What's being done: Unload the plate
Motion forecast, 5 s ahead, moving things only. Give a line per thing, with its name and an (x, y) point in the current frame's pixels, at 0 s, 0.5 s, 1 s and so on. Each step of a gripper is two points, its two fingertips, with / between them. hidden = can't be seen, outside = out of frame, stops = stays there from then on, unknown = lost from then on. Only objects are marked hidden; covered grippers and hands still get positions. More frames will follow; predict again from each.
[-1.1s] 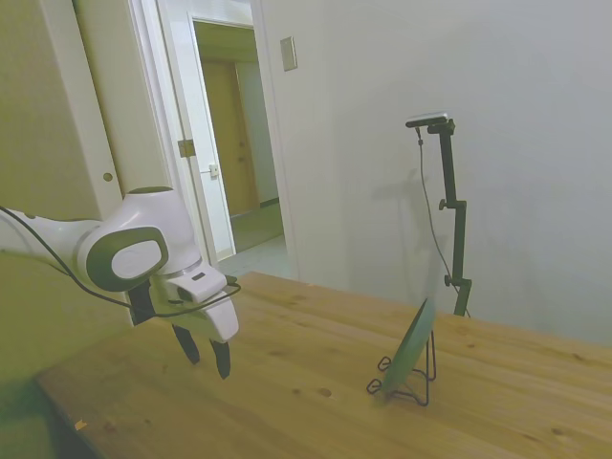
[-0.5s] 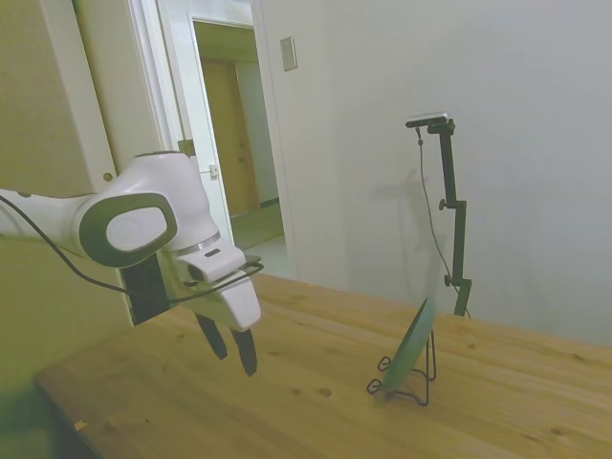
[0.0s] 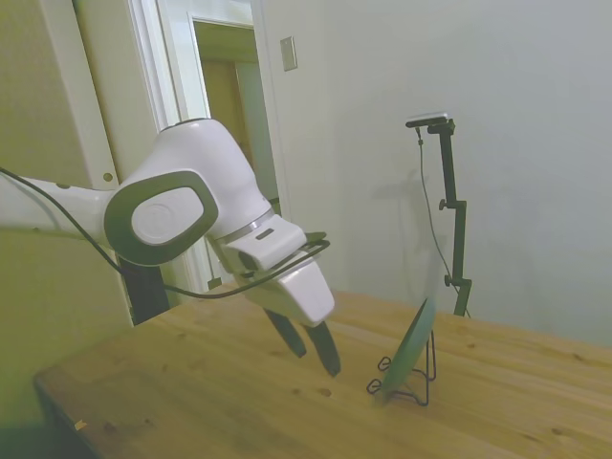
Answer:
green plate: (407, 350) (407, 350) (407, 350) (407, 350) (407, 350) (407, 350) (407, 350) (407, 340) (408, 332) (409, 323) (398, 288)
black wire plate stand: (405, 372) (405, 372) (405, 372) (405, 372) (405, 372) (405, 372) (405, 372) (397, 362) (395, 362) (398, 365) (399, 365)
gripper: (339, 370)/(308, 353) (412, 337)/(375, 324) (415, 328)/(379, 313) (447, 319)/(410, 307) (442, 320)/(406, 310) (443, 324)/(406, 314) (440, 326)/(416, 320) (434, 324)/(427, 323) (431, 321)/(431, 321) (432, 311)/(432, 311) (421, 274)/(421, 274)

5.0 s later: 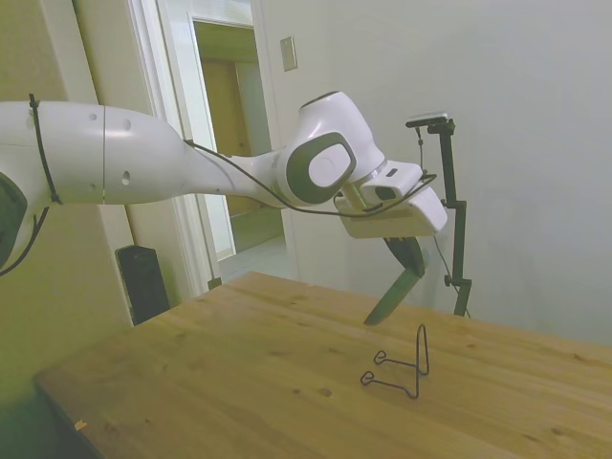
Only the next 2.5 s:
green plate: (398, 288) (362, 276) (329, 294) (326, 326) (327, 331) (328, 333)
gripper: (421, 274)/(421, 274) (382, 266)/(382, 266) (350, 291)/(350, 291) (351, 331)/(351, 331) (354, 343)/(354, 343) (358, 343)/(354, 340)

